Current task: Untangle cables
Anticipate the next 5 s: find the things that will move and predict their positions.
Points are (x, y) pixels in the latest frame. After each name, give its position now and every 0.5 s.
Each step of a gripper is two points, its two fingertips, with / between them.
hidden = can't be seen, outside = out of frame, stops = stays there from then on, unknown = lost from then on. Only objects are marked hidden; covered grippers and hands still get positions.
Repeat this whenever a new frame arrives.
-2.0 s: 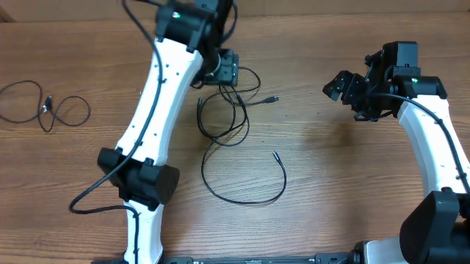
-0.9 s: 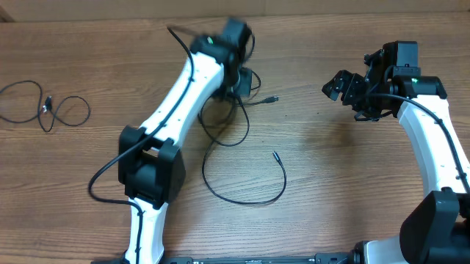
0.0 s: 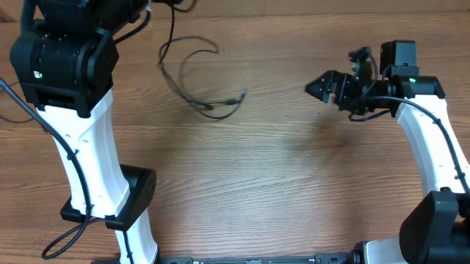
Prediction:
long black cable: (185, 51) (187, 55) (187, 55) (187, 55) (174, 61) (110, 59) (59, 72) (50, 96) (65, 111) stops
short black cable: (191, 79) (188, 83) (188, 85) (188, 87) (206, 99) (246, 104) (265, 104) (265, 105) (264, 104) (257, 104) (253, 87)
robot's left gripper: outside outside outside outside outside outside outside outside (51, 49)/(59, 36) (56, 47)/(74, 21) (142, 4)/outside
robot's right gripper: (303, 88)/(326, 96) (247, 61)/(262, 62) (208, 50)/(215, 72) (197, 48)/(199, 71) (238, 97)/(238, 97) (318, 105)/(318, 105) (324, 107)/(324, 107) (323, 106)/(323, 106) (322, 104)/(322, 104) (301, 96)/(301, 96) (280, 71)/(280, 71)

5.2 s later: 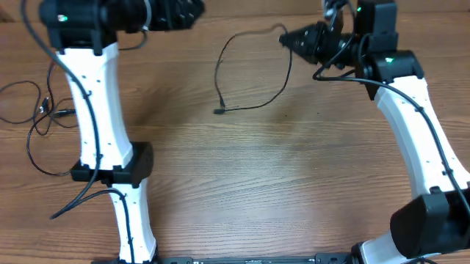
short black cable: (254, 71) (261, 64) (270, 65) (228, 50) (187, 35) (95, 29) (44, 84) (52, 120) stops
robot's left gripper: (178, 14)/(209, 12) (232, 33)/(260, 45) (277, 31)/(295, 48) (303, 39)/(303, 39) outside outside outside outside outside stops
robot's right gripper: (283, 38)/(283, 38) (286, 25)/(286, 25) (286, 24)/(286, 24) (291, 20)/(291, 20) (296, 35)/(312, 59) (305, 50)/(327, 71) (307, 63)/(332, 82) (316, 78)/(344, 92) (352, 104)/(392, 117) (356, 125)/(398, 138) (396, 88)/(446, 100)

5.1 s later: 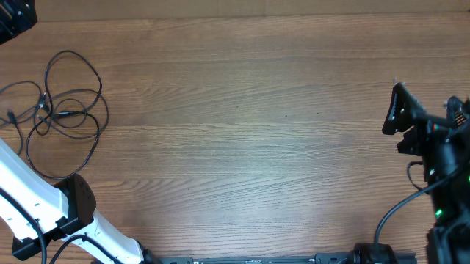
robot's left gripper: outside outside outside outside outside outside/(39, 11) (63, 36)/(113, 34) (112, 111)/(158, 118) (128, 145)/(169, 152) (130, 152)/(171, 158) (130, 152)/(171, 158)
robot's right gripper: (398, 88)/(447, 98) (363, 125)/(405, 123) (349, 140)/(387, 139) (343, 146)/(379, 147) stops

